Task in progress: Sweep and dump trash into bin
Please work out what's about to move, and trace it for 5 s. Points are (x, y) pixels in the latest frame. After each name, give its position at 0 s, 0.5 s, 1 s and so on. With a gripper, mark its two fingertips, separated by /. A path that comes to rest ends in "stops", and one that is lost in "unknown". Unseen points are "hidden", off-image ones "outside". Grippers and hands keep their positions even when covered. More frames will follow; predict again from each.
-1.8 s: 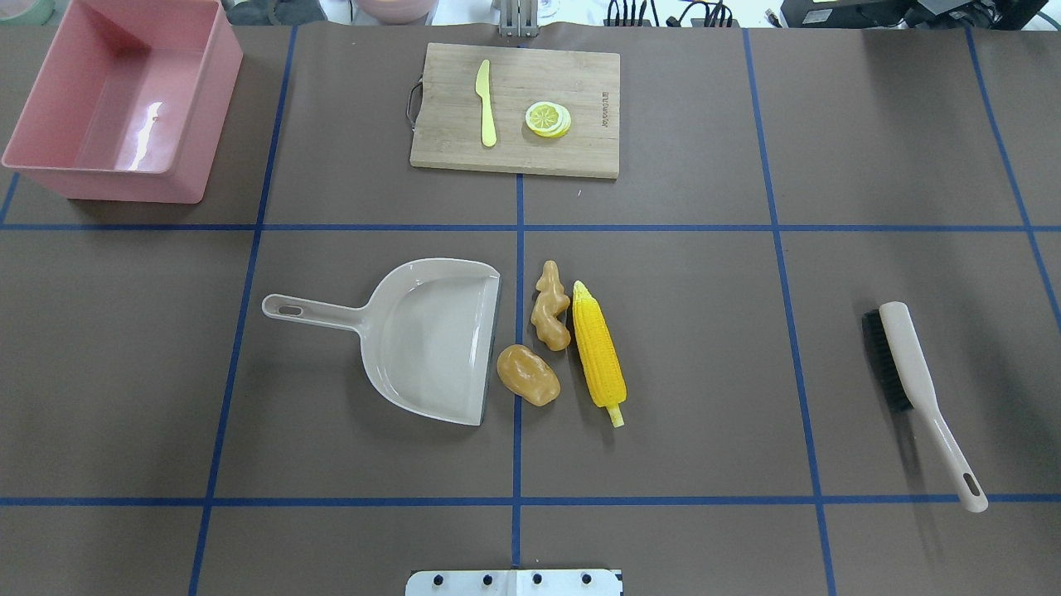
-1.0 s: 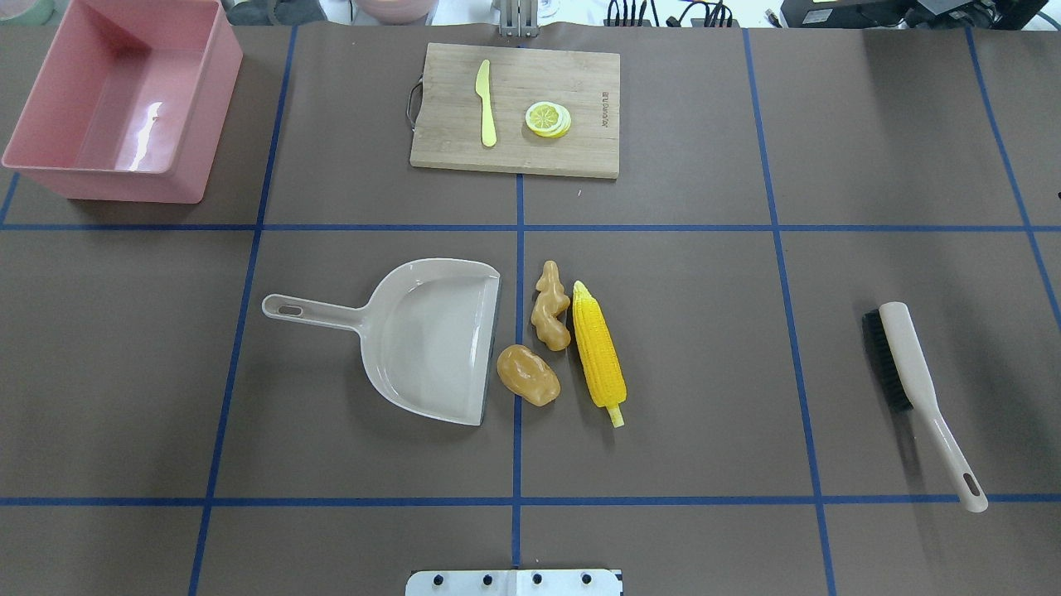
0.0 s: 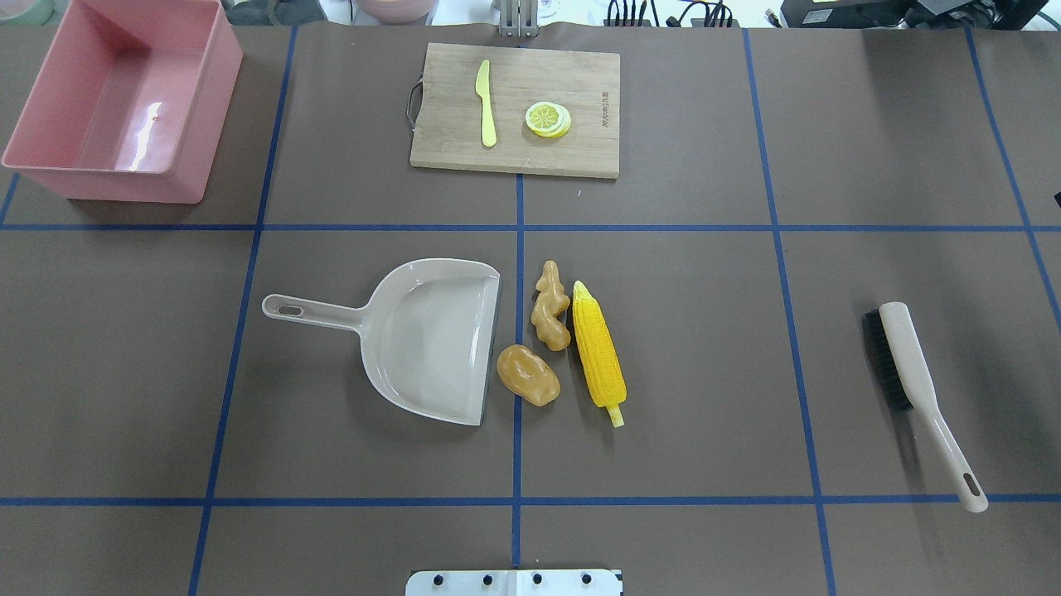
white brush with black bristles: (917, 392) (917, 392) (917, 392) (917, 392) (917, 392) (917, 392) (917, 392) (917, 392) (917, 392) (917, 391) (873, 386)
robot's left gripper: outside outside outside (71, 125)/(91, 181) (177, 163)/(185, 230) (225, 223)/(230, 291) (245, 250)/(246, 318) (252, 241)/(242, 309) (287, 253)/(277, 316) (326, 263)/(316, 324) (351, 277)/(344, 337)
robot's right gripper: outside outside (1014, 221)/outside (975, 298)/(1045, 304) (953, 375)/(1020, 383) (910, 420)/(980, 426) (935, 443)/(1005, 444) (927, 467)/(995, 464) (930, 480)/(991, 476) (942, 478)/(961, 477) (928, 469)/(947, 467)

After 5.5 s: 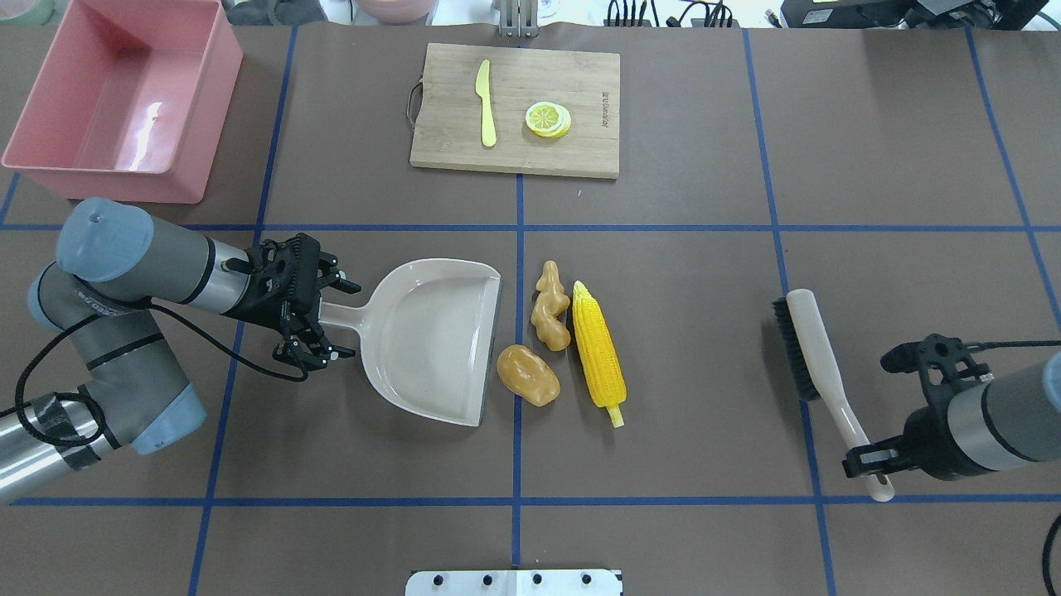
white brush with black bristles: (826, 381) (753, 377) (686, 380) (643, 387) (615, 383) (591, 378) (575, 373) (575, 368) (568, 366) (539, 358) (512, 352)
yellow corn cob: (599, 351) (599, 351) (599, 351) (592, 353) (576, 355) (556, 356) (542, 356) (541, 356) (538, 358) (502, 361) (480, 362)
ginger root: (550, 306) (550, 306) (550, 306) (549, 306) (539, 305) (522, 302) (512, 300) (511, 300) (508, 299) (471, 287) (451, 289)
brown potato: (529, 374) (529, 374) (529, 374) (529, 374) (526, 375) (517, 378) (505, 379) (504, 379) (501, 379) (459, 382) (442, 383)
robot's right gripper: (855, 470)/(873, 467) (782, 462)/(801, 458) (700, 470)/(720, 465) (658, 476)/(678, 473) (623, 468)/(643, 465) (598, 461)/(618, 458) (582, 459)/(602, 455) (585, 451)/(604, 447) (578, 449)/(597, 445) (546, 441)/(565, 438) (519, 436)/(538, 433)

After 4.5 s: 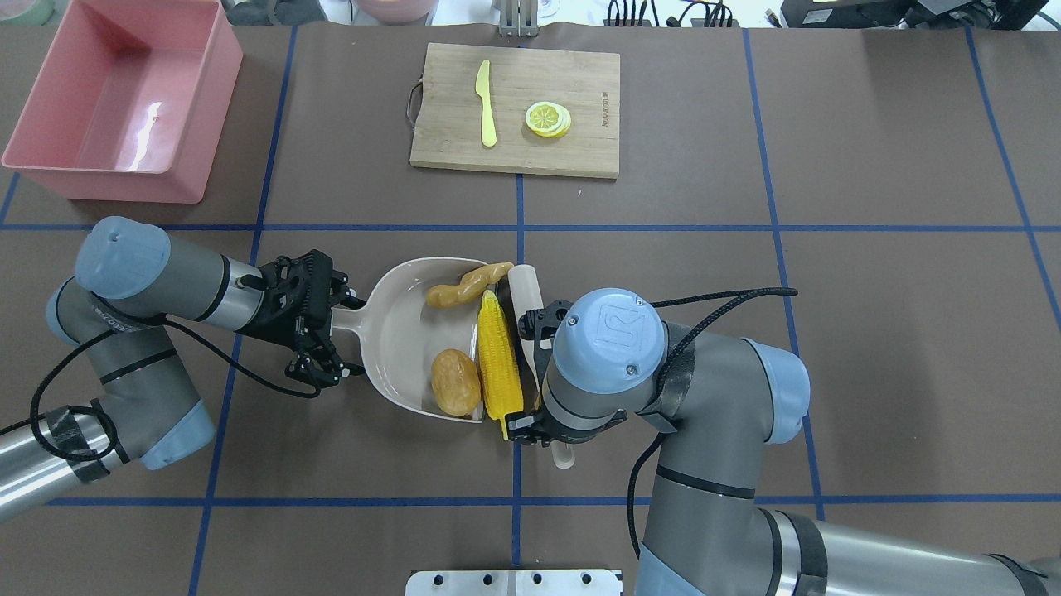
white dustpan: (409, 334) (409, 334) (409, 334) (409, 334) (409, 334) (409, 334) (413, 338) (418, 336) (423, 332) (418, 289) (404, 232)
white brush with black bristles: (537, 358) (509, 352) (481, 346) (494, 337) (516, 327) (575, 347) (689, 323) (840, 314) (932, 313) (963, 314) (971, 317)
yellow corn cob: (499, 361) (479, 362) (458, 362) (456, 364) (459, 366) (462, 366) (467, 367) (473, 365) (478, 362) (475, 320) (466, 262)
ginger root: (467, 286) (449, 289) (431, 292) (429, 293) (431, 293) (431, 293) (434, 295) (437, 293) (441, 289) (434, 246) (417, 188)
brown potato: (456, 382) (441, 383) (426, 384) (422, 384) (421, 384) (421, 384) (426, 386) (433, 386) (437, 383) (434, 343) (426, 290)
robot's left gripper: (368, 311)/(362, 370) (368, 311)/(362, 369) (368, 311)/(362, 369) (368, 311)/(362, 370) (368, 311)/(362, 369) (368, 311)/(362, 369) (370, 315)/(365, 368) (373, 326)/(370, 355) (376, 325)/(375, 346) (374, 295)/(373, 317) (354, 236)/(357, 259)
robot's right gripper: (543, 441)/(563, 437) (516, 436)/(536, 432) (486, 431)/(506, 427) (470, 424)/(490, 421) (520, 409)/(540, 406) (585, 437)/(605, 433) (706, 405)/(727, 400) (869, 395)/(889, 391) (967, 398)/(987, 396) (990, 395)/(1009, 394) (995, 397)/(1014, 397)

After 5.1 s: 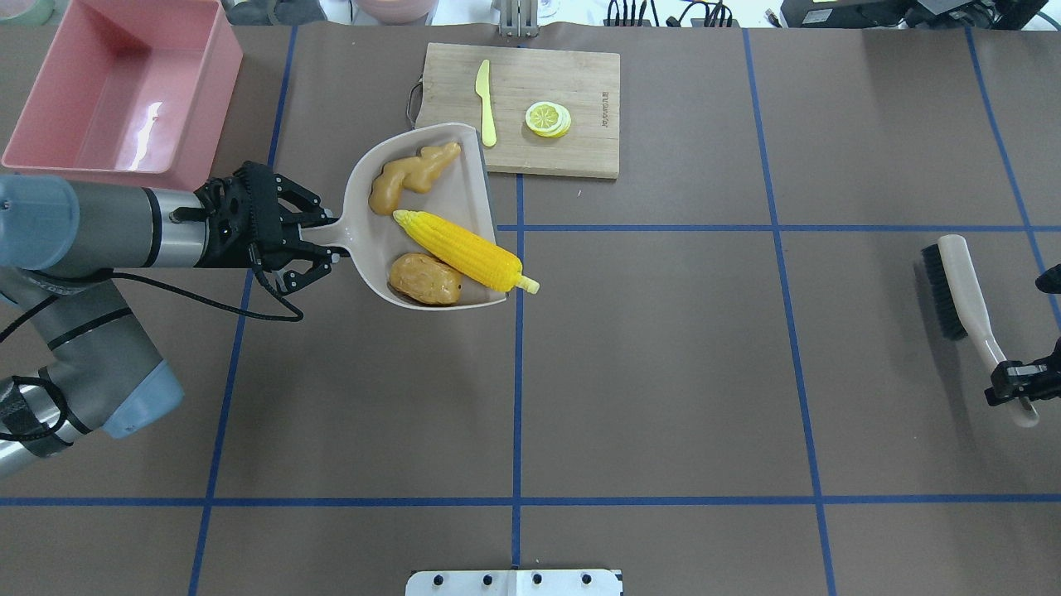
white dustpan: (401, 222) (388, 187) (339, 154) (246, 119) (185, 92) (154, 81) (125, 86) (106, 83) (156, 88) (220, 94) (279, 119)
yellow corn cob: (464, 252) (454, 191) (388, 106) (265, 32) (326, 35) (387, 49) (368, 58) (359, 61) stops
ginger root: (413, 177) (381, 155) (317, 132) (216, 100) (149, 80) (124, 82) (118, 91) (128, 88) stops
brown potato: (424, 280) (426, 233) (356, 164) (245, 112) (173, 81) (145, 83) (138, 108) (146, 135) (152, 137) (156, 134) (159, 132)
robot's left gripper: (352, 230)/(355, 253) (341, 219)/(351, 237) (305, 199)/(319, 206) (213, 160)/(228, 160) (147, 135)/(161, 129) (139, 140)/(150, 128) (117, 134)/(121, 111) (111, 114)/(110, 87) (133, 97)/(138, 79) (190, 134)/(201, 139) (225, 168)/(236, 185)
robot's right gripper: (995, 397)/(1014, 398) (998, 399)/(1017, 399) (1000, 401)/(1020, 401) (1000, 403)/(1023, 403) (994, 401)/(1038, 402) (998, 387)/outside (1026, 374)/outside outside outside outside outside

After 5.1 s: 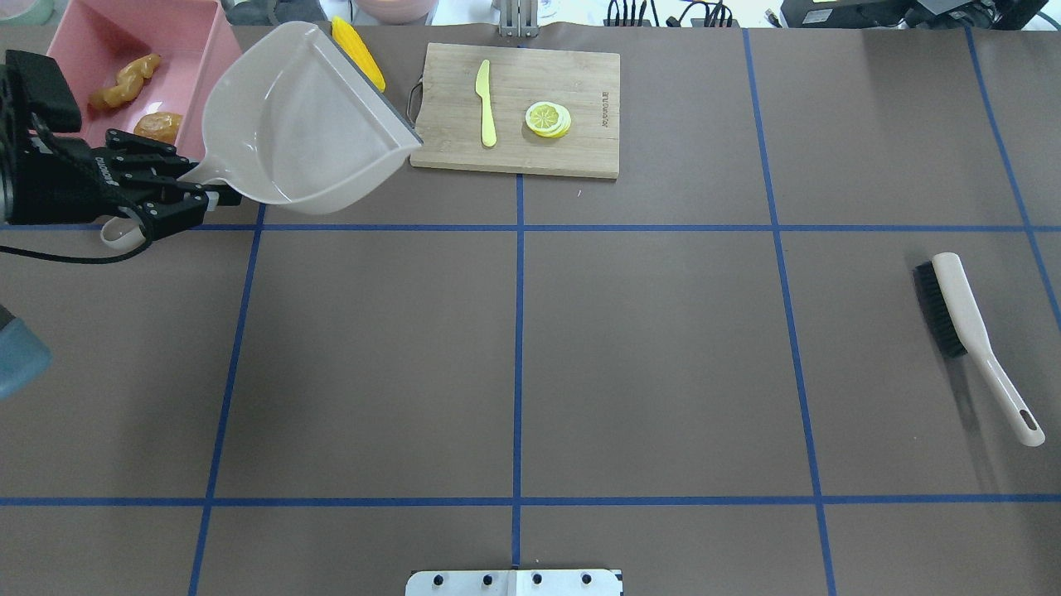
white dustpan: (288, 129) (337, 239) (360, 325) (381, 354) (390, 357) stops
robot's left gripper: (233, 179)/(243, 197) (284, 260)/(287, 283) (307, 317)/(305, 339) (333, 339)/(329, 361) (344, 342)/(340, 363) (342, 327)/(335, 370) (277, 271)/(273, 340) (117, 165)/(143, 230) (19, 134)/(70, 186) outside outside

